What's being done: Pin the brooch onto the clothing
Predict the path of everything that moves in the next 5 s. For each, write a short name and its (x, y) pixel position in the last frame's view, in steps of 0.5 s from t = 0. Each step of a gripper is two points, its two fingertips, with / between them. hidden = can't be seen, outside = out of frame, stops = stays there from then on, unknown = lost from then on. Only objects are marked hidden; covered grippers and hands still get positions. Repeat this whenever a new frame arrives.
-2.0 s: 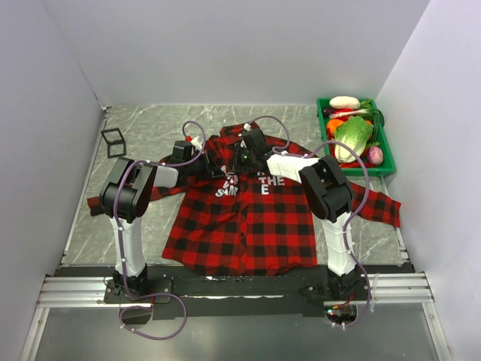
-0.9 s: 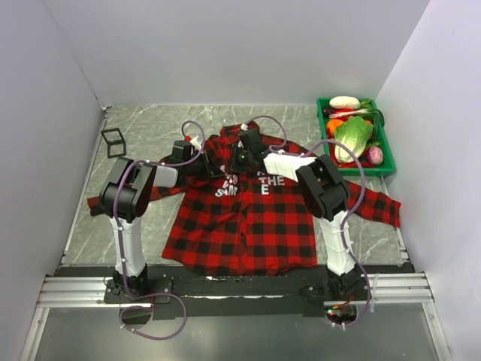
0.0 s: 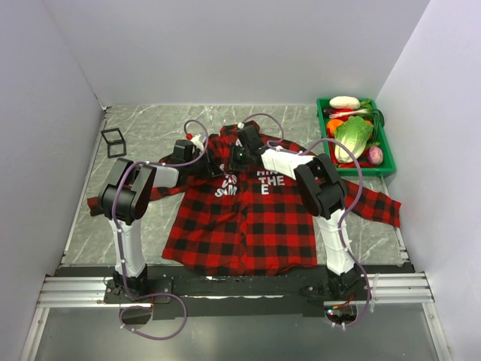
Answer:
robot's right gripper: (225, 170)/(225, 170) (226, 172)/(226, 172) (235, 164)/(239, 164) (230, 166)/(232, 165) (225, 172)/(228, 170) (227, 172)/(232, 170) (230, 172)/(234, 169) (226, 175)/(230, 171) stops

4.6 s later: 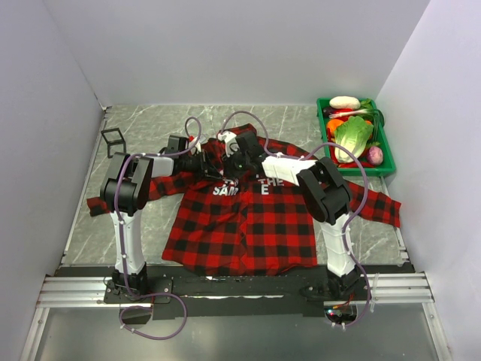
robot's right gripper: (224, 176)/(228, 173) (226, 176)/(229, 174) (227, 175)/(228, 174) (226, 174)/(226, 174) (225, 174)/(225, 174) (225, 174)/(225, 174) (226, 177)/(228, 175) (231, 168)/(234, 166) (229, 163)/(231, 162) (228, 167)/(229, 167) (226, 169)/(227, 169)

